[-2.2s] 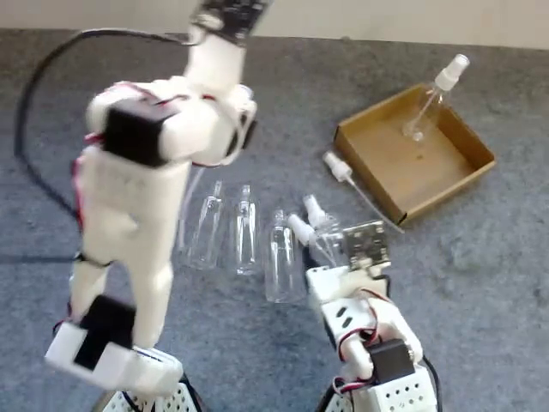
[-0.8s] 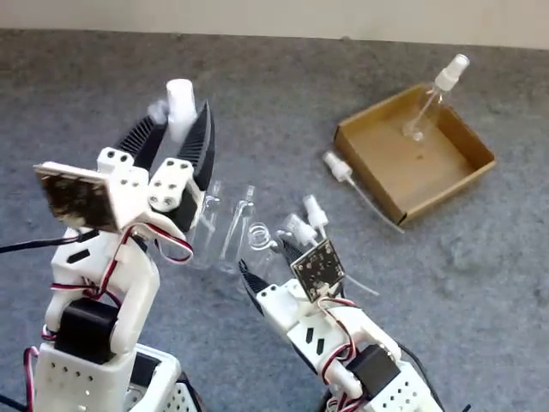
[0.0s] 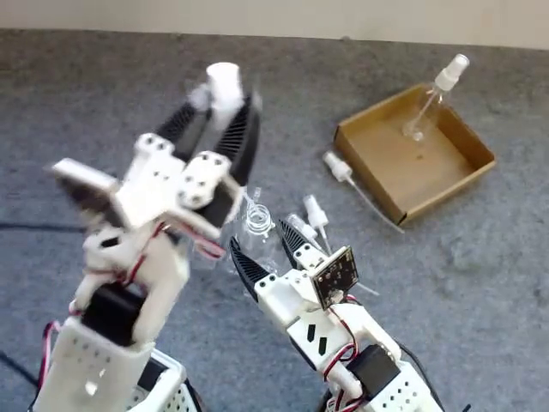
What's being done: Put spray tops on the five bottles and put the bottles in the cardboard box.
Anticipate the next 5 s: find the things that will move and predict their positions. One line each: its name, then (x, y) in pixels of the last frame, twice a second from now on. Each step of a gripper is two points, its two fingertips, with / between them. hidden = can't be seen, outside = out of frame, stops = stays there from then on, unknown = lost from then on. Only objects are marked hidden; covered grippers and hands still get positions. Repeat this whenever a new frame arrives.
white spray top with tube: (230, 122) (239, 120) (256, 154) (259, 192) (259, 210) (257, 220) (258, 218) (261, 214) (263, 215) stops
left gripper: (201, 95)/(254, 88) (213, 93)/(264, 86) (238, 125)/(278, 128) (242, 173)/(284, 174) (242, 192)/(283, 196) (240, 201)/(280, 206) (236, 205)/(280, 213) (232, 208)/(279, 220) (230, 210)/(265, 214) (219, 216)/(243, 215) (201, 226)/(221, 226)

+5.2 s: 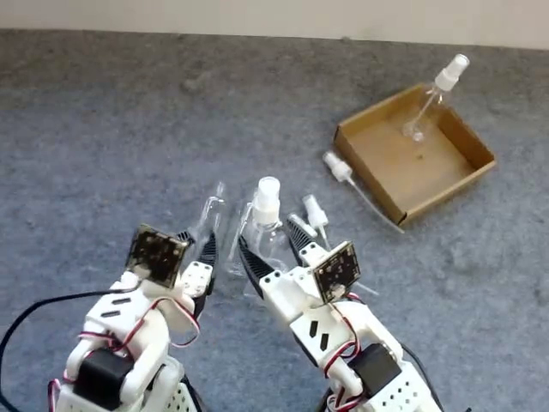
white spray top with tube: (267, 213) (283, 201) (274, 206) stops
clear plastic bottle: (268, 245) (278, 231) (269, 233) stops
left gripper: (194, 230)/(213, 230) (206, 251)/(221, 251) (256, 285)/(269, 290) (244, 262)/(257, 268) (234, 249)/(247, 254) (237, 254)/(249, 258) (268, 286)/(279, 294) (241, 251)/(254, 258) (233, 247)/(245, 252) (254, 272)/(266, 280) (280, 295)/(294, 308)
right gripper: (240, 236)/(287, 218) (251, 211)/(302, 199) (242, 219)/(292, 205) stops

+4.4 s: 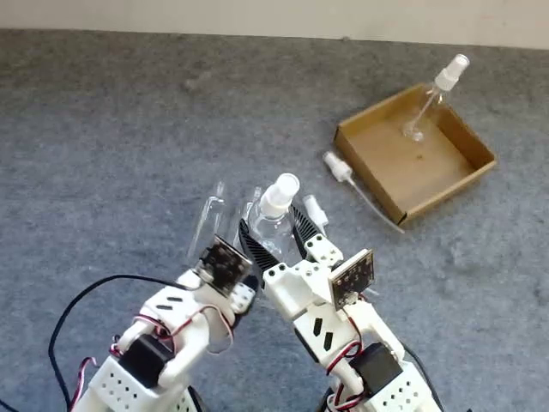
white spray top with tube: (274, 207) (274, 207) (277, 212) (282, 221) (297, 216) (333, 197) (354, 162) (375, 126) (400, 94) (402, 90) (393, 95)
clear plastic bottle: (269, 233) (269, 233) (268, 233) (268, 232) (283, 227) (323, 215) (345, 181) (367, 148) (390, 116) (391, 110) (383, 115)
left gripper: (247, 265)/(259, 273) (283, 300)/(293, 309) (264, 273)/(289, 298) (250, 255)/(280, 282) (235, 248)/(260, 267) (201, 234)/(214, 236) (188, 228)/(201, 228) (174, 221)/(187, 220) (167, 217)/(180, 215) stops
right gripper: (241, 218)/(291, 204) (241, 218)/(291, 204) (242, 217)/(284, 200) (244, 216)/(274, 195) (260, 208)/(295, 192) (299, 188)/(347, 185) (323, 159)/(368, 157) (346, 130)/(390, 130) (373, 99)/(413, 103) (376, 97)/(413, 100) (367, 104)/(405, 106)

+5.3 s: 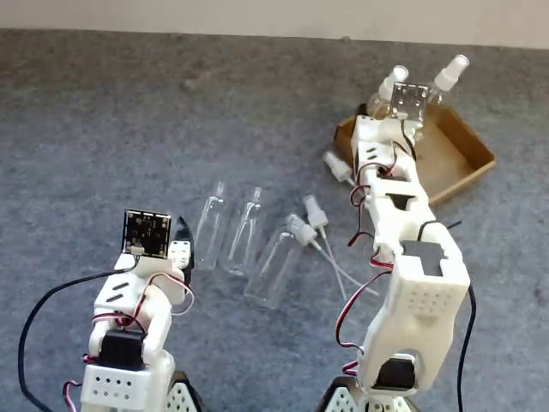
white spray top with tube: (387, 94) (381, 96) (376, 98) (376, 98) (398, 101) (395, 106) stops
clear plastic bottle: (377, 114) (375, 117) (372, 119) (372, 119) (385, 125) stops
left gripper: (167, 217)/(180, 215) (167, 217)/(180, 215) (167, 217)/(180, 215) (167, 217)/(180, 215) (167, 217)/(180, 215) (167, 217)/(180, 215) (167, 217)/(180, 215) (161, 216)/(173, 214) (135, 213)/(148, 210) (119, 213)/(132, 210) (119, 213)/(132, 210)
right gripper: (361, 104)/(399, 106) (359, 106)/(396, 106) (357, 108)/(393, 106) (357, 108)/(393, 106) (358, 121)/(411, 118) (371, 112)/(428, 112) (363, 134)/(420, 130) (350, 165)/(408, 159) (328, 213)/(386, 204) (316, 209)/(377, 203) (298, 196)/(360, 176)

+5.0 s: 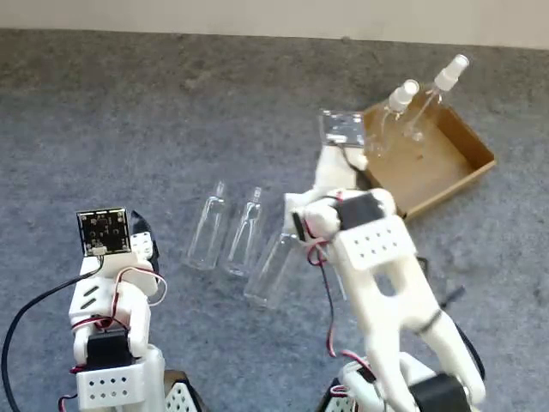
clear plastic bottle: (274, 265) (275, 268) (275, 270) (276, 271) (276, 271) (276, 271) (294, 286) (301, 293) stops
right gripper: (298, 196)/(360, 176) (280, 207)/(336, 192) (262, 218)/(311, 209) (252, 213)/(305, 206) (263, 243)/(307, 226) (262, 252)/(303, 235) (279, 272)/(313, 257) (283, 275)/(317, 260) (285, 266)/(323, 251) (293, 294)/(330, 278) (284, 305)/(326, 290)

